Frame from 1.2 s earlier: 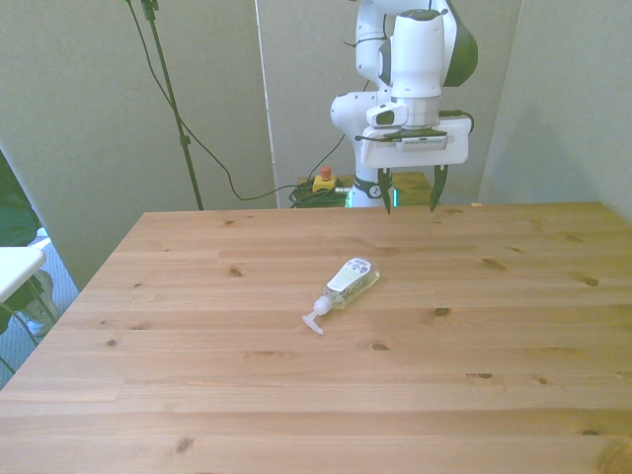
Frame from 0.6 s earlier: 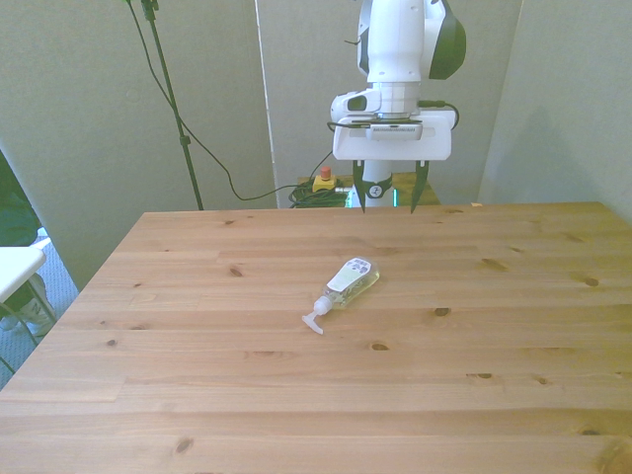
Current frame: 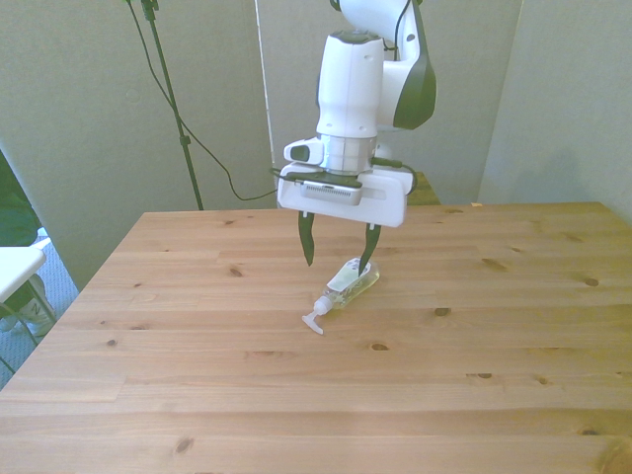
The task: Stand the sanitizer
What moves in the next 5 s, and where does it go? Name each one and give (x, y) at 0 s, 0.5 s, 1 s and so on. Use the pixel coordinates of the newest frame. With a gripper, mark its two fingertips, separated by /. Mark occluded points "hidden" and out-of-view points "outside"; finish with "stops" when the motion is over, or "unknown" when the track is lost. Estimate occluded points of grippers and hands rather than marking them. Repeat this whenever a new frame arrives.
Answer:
clear sanitizer pump bottle: (346, 289) (346, 289) (346, 289) (345, 289) (343, 289) (339, 285) (339, 280) (344, 251) (336, 289) (343, 309) (350, 324)
robot gripper: (309, 266)/(359, 276) (302, 281)/(349, 293) (294, 297)/(339, 310) (290, 310)/(329, 323) (300, 313)/(322, 321) (309, 315)/(321, 321) (306, 295)/(321, 299) (320, 232)/(334, 239) (314, 257)/(328, 267) (323, 277)/(337, 286) (330, 291)/(346, 301)

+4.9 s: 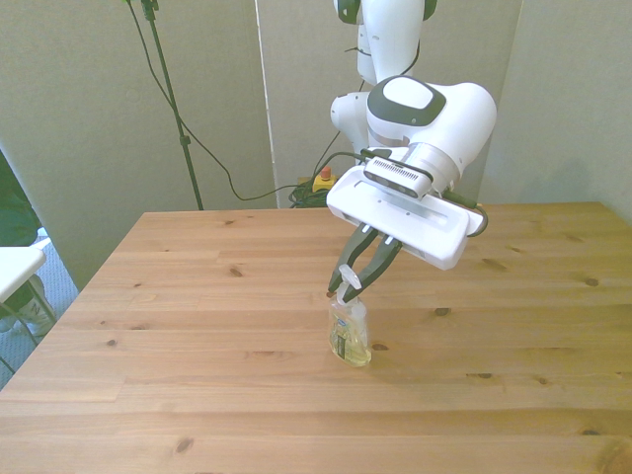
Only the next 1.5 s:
robot gripper: (330, 292)/(345, 302) (328, 287)/(352, 301) (332, 279)/(373, 302) (357, 261)/(408, 282)

